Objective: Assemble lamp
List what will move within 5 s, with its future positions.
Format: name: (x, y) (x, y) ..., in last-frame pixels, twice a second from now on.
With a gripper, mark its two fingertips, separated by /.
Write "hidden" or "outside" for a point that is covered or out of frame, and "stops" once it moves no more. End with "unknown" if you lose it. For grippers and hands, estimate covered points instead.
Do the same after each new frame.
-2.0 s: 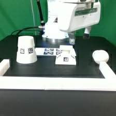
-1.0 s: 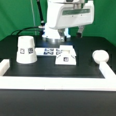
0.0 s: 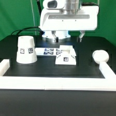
white lamp base: (66, 56) (66, 56) (66, 56) (66, 56) (65, 56) (67, 57) (68, 58) (80, 65) (92, 71) (94, 73) (94, 73)
gripper: (58, 42)/(77, 42) (59, 44)/(77, 44) (56, 46)/(73, 45) (59, 48)/(76, 47) (58, 50)/(73, 49) (59, 50)/(72, 49) (61, 51)/(74, 51) (70, 58)/(84, 57) (84, 63)/(100, 62) (87, 66)/(103, 65) (87, 67)/(104, 65)

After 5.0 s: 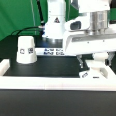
gripper: (87, 67)/(104, 65) (84, 67)/(106, 65) (88, 56)/(109, 55) (90, 51)/(110, 49) (96, 53)/(115, 51) (95, 52)/(114, 51) (94, 53)/(113, 52) (92, 53)/(110, 53) (95, 56)/(112, 56) (92, 58)/(109, 58) (90, 60)/(107, 59)

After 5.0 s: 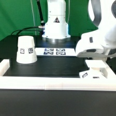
white lamp bulb: (100, 57) (99, 57) (98, 56) (98, 48) (100, 44) (99, 36) (106, 34) (98, 38) (96, 39) (97, 38) (97, 42)
gripper: (90, 60)/(107, 59) (91, 60)/(105, 60) (91, 60)/(105, 60) (90, 51)/(105, 50) (92, 47)/(108, 46) (91, 39)/(109, 37) (97, 35)/outside (86, 38)/(105, 37) (86, 39)/(105, 37) (87, 35)/(107, 34) (91, 40)/(110, 38)

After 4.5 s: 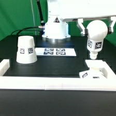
white lamp bulb: (97, 38) (97, 42) (98, 46) (99, 47) (97, 48) (97, 48) (94, 48) (94, 48) (95, 48) stops
gripper: (87, 35)/(107, 34) (91, 40)/(110, 38) (90, 44)/(109, 42) (91, 45)/(109, 44) (88, 45)/(110, 44) (88, 45)/(111, 44) (86, 38)/(109, 37) (84, 42)/(107, 40) (85, 44)/(107, 41) (86, 45)/(105, 43) (86, 45)/(105, 43)

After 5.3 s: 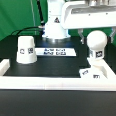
white lamp bulb: (97, 47) (96, 46) (96, 47) (97, 47) (98, 48) (97, 49) stops
gripper: (87, 43)/(107, 43) (86, 42)/(106, 43) (89, 41)/(104, 44) (93, 41)/(104, 45) (92, 42)/(107, 46) (90, 45)/(111, 47) (87, 46)/(111, 46) (87, 47)/(109, 45) (89, 47)/(107, 45) (88, 46)/(108, 46) (89, 45)/(107, 48)

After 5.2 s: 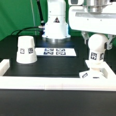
gripper: (90, 45)/(106, 48) (91, 45)/(106, 49) (90, 45)/(112, 48) (89, 47)/(113, 47) (89, 48)/(110, 46) (87, 50)/(105, 47) (88, 50)/(104, 47) (87, 49)/(106, 48) (87, 48)/(106, 49) (90, 47)/(105, 50) (96, 46)/(106, 51)

